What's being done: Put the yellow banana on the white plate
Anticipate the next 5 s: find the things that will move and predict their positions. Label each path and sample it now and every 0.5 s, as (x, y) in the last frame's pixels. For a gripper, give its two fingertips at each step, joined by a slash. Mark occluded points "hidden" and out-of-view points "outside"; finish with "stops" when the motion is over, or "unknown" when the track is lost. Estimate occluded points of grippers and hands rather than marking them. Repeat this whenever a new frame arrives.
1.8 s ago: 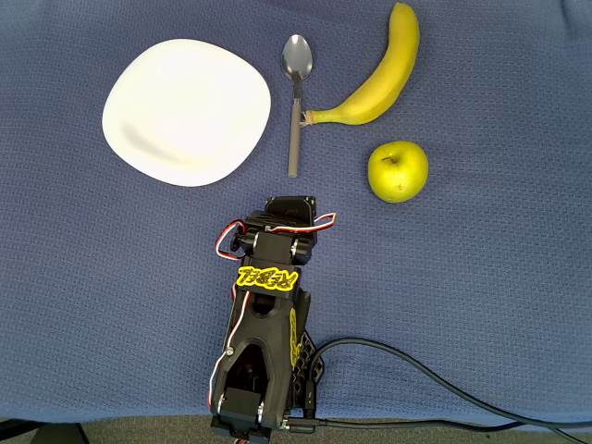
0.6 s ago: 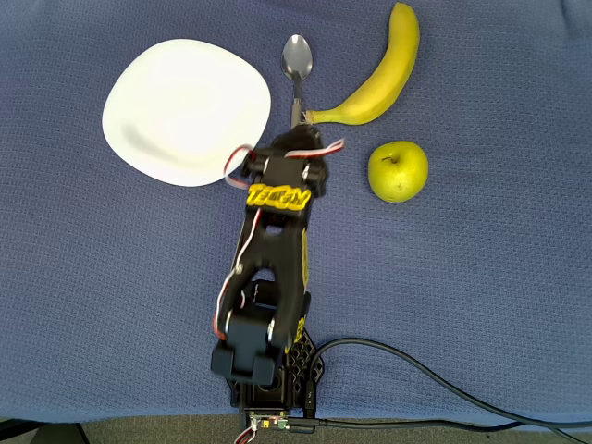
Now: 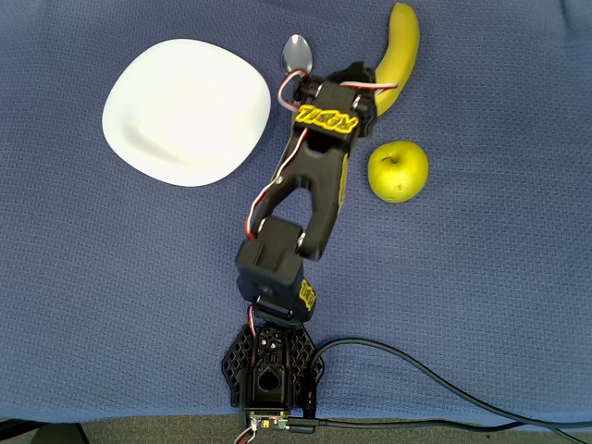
black robot gripper: (331, 111)/(344, 117) (350, 96)/(376, 117) (357, 87)/(390, 115) (364, 79)/(403, 113) (348, 73)/(386, 107) (349, 74)/(387, 108) (355, 81)/(391, 115) (358, 86)/(391, 119) (361, 89)/(389, 119) (362, 89)/(385, 114) (362, 93)/(382, 115)

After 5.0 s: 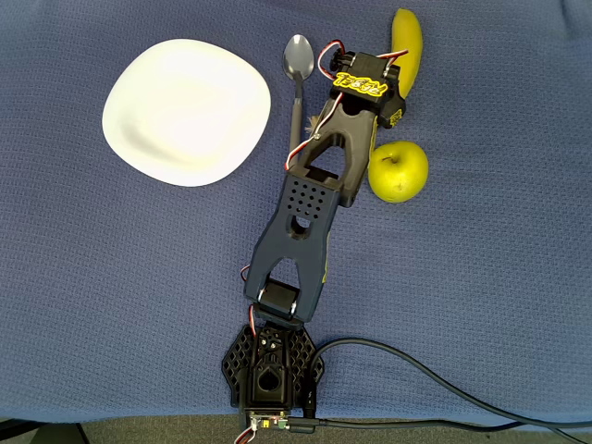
yellow banana: (386, 84) (382, 87) (369, 75) (346, 78) (301, 105) (265, 116) (241, 121) (226, 107) (218, 94) (213, 78) (208, 80)
black robot gripper: (362, 93)/(382, 115) (359, 97)/(379, 117) (345, 87)/(367, 108) (322, 93)/(347, 113) (281, 125)/(308, 141) (248, 138)/(277, 149) (227, 144)/(257, 151) (214, 131)/(244, 135) (208, 118)/(238, 120) (204, 102)/(235, 103) (200, 104)/(230, 105)

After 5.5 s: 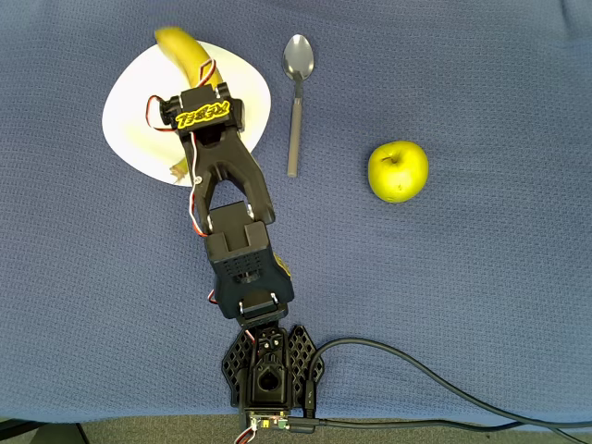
yellow banana: (204, 96) (201, 106) (204, 109) stops
black robot gripper: (195, 120)/(225, 122) (191, 130)/(220, 132) (189, 128)/(233, 131) (189, 127)/(236, 132) (193, 129)/(241, 135) (209, 140)/(252, 148) (231, 170)/(264, 179) (256, 219)/(274, 226) (268, 249)/(276, 251) (271, 256)/(278, 257) (272, 256)/(278, 257)

